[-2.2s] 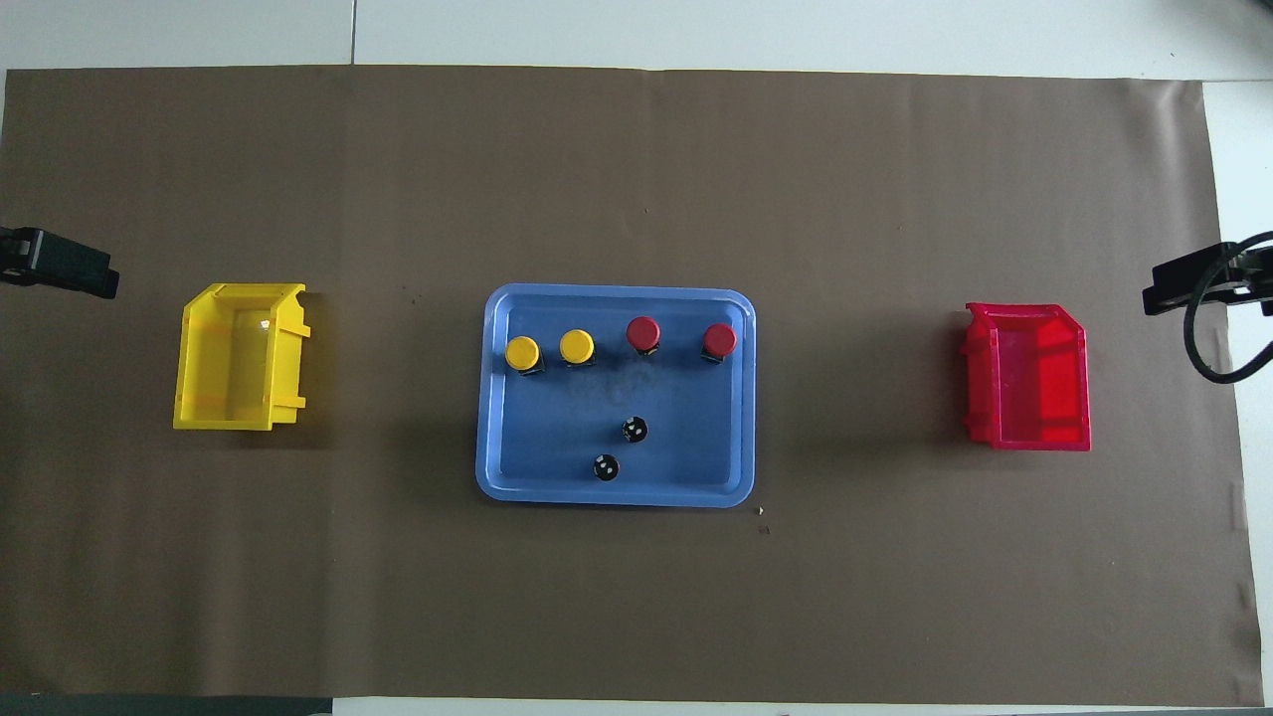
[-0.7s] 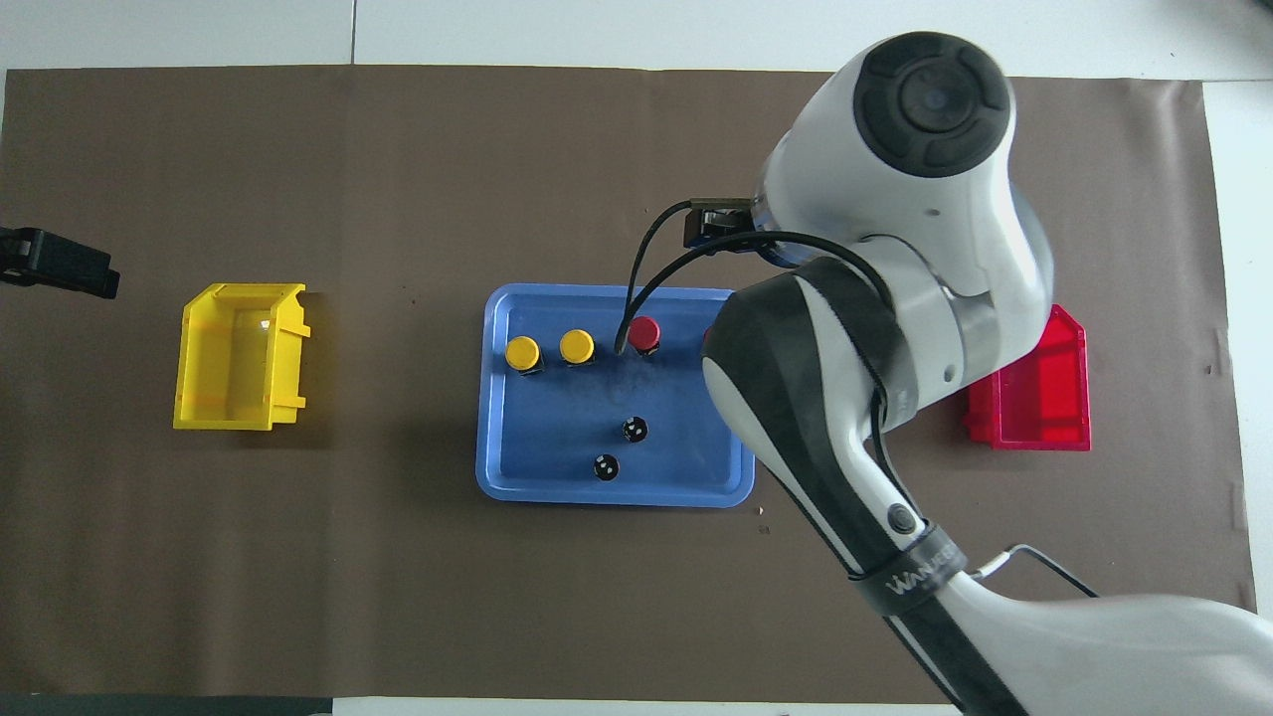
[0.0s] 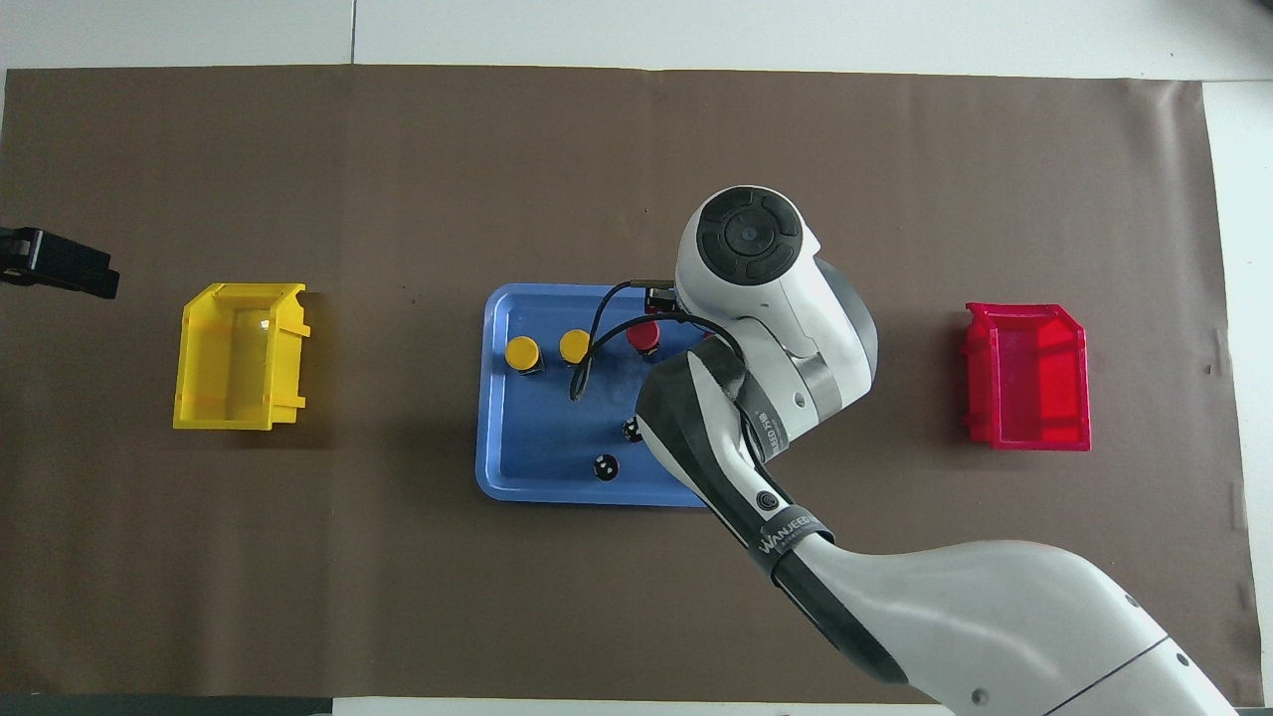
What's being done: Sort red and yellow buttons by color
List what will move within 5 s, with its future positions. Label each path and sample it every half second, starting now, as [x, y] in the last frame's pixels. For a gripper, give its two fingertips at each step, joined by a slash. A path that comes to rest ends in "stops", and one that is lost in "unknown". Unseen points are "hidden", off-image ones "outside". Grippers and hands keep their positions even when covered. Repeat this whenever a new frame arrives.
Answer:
red button: hidden [718, 342] hidden [1014, 310] [1026, 357] [1038, 405] [1033, 410] stops
yellow button: [523, 354] [523, 354] [523, 354] [523, 354] hidden hidden hidden [305, 323] [238, 347] [225, 370] [235, 381]
robot's left gripper: [103, 283]/outside [103, 283]/outside [113, 272]/outside [435, 293]/[343, 299] [537, 340]/[476, 345] [545, 351]/[491, 355] [529, 340]/[496, 343] [317, 311]/[276, 313] [211, 330]/[172, 328] [233, 367]/[198, 366] [246, 379]/[209, 378]
robot's right gripper: [742, 317]/[676, 310] [743, 336]/[693, 333] [743, 334]/[710, 333] [1033, 294]/[994, 299] [1082, 371]/[1048, 377] [1067, 396]/[1034, 402] [1051, 407]/[1019, 412] [1050, 409]/[1018, 415] [1079, 396]/[1026, 406] [948, 290]/[884, 296] [668, 279]/[611, 278]

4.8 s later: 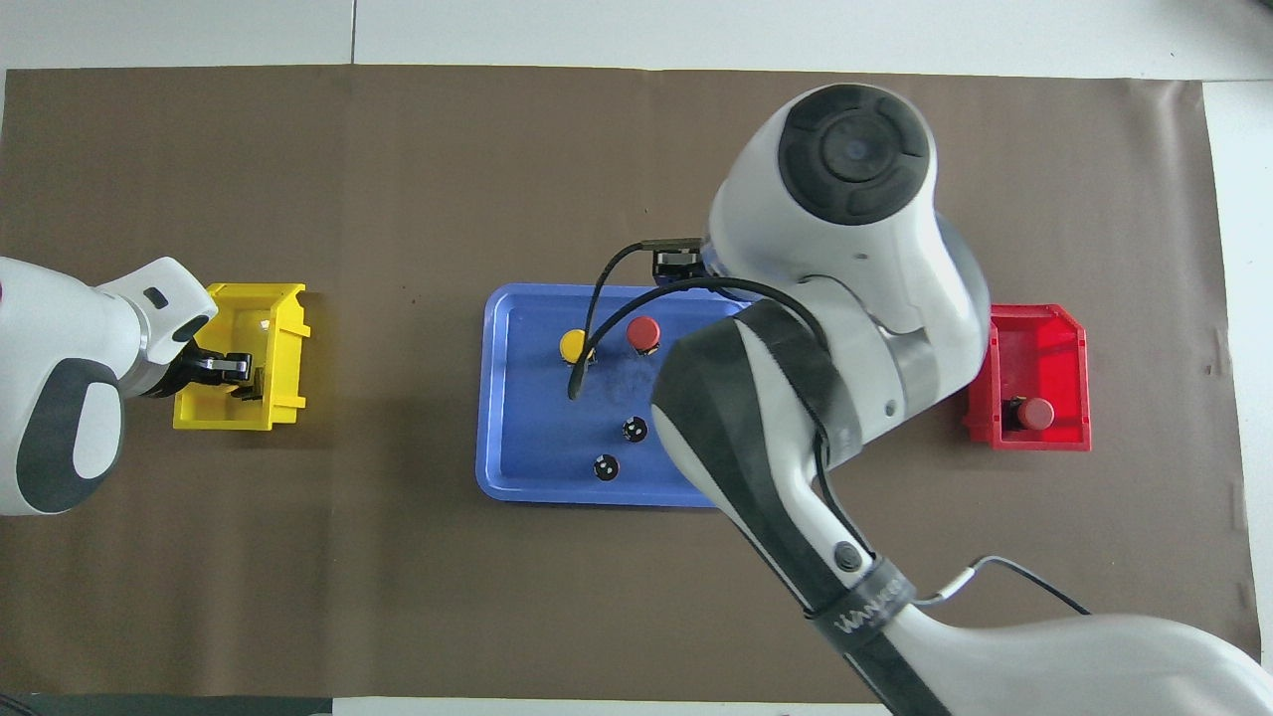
red button: [644, 334] hidden hidden hidden hidden [1010, 304] [1051, 334] [1038, 347] [1030, 352] stops
yellow button: [577, 348] [577, 348] [577, 348] [577, 348] [577, 348] [577, 348] [577, 348] hidden hidden hidden [359, 285]
robot's left gripper: [241, 375]/[206, 374] [249, 371]/[194, 370] [160, 320]/[59, 319] [57, 309]/outside [49, 313]/outside [314, 295]/[209, 301] [575, 319]/[499, 334] [600, 342]/[533, 356] [602, 341]/[547, 352] [580, 331]/[547, 339] [353, 269]/[312, 274]
robot's right gripper: [745, 280]/[681, 279] [664, 295]/[611, 295] [670, 315]/[617, 315] [670, 328]/[620, 328] [670, 326]/[638, 326] [1025, 284]/[986, 288] [1098, 329]/[1064, 336] [1066, 342]/[1034, 348] [1051, 345]/[1020, 351] [1056, 344]/[1006, 354] [1151, 282]/[1067, 299]

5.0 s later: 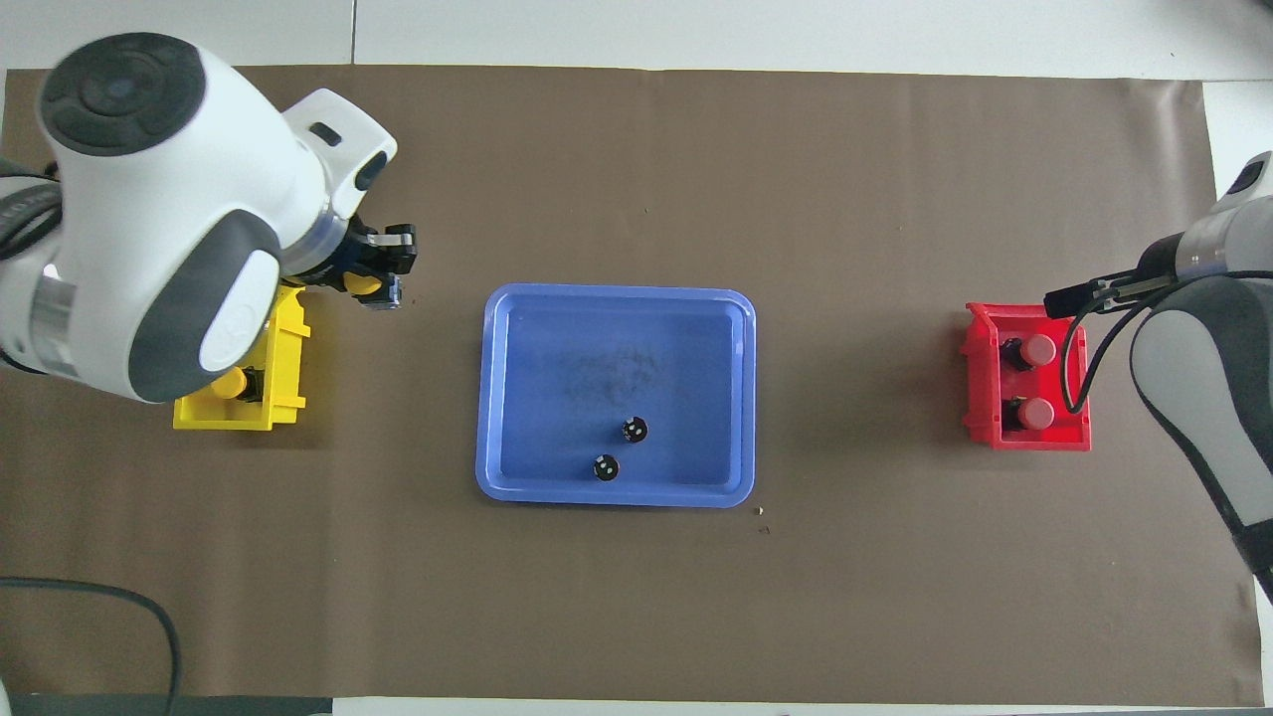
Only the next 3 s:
yellow button: [370, 284] [224, 290] [220, 313] [238, 320] stops
robot's left gripper: [379, 273]/[338, 279] [215, 280]/[176, 281] [223, 307]/[188, 309] [252, 321]/[219, 322] [257, 313]/[216, 315] [214, 273]/[139, 276] [111, 279]/outside
robot's right gripper: [1139, 287]/[1057, 304] outside/[1181, 298] outside/[1201, 318] outside/[1200, 317] outside/[1195, 311] stops

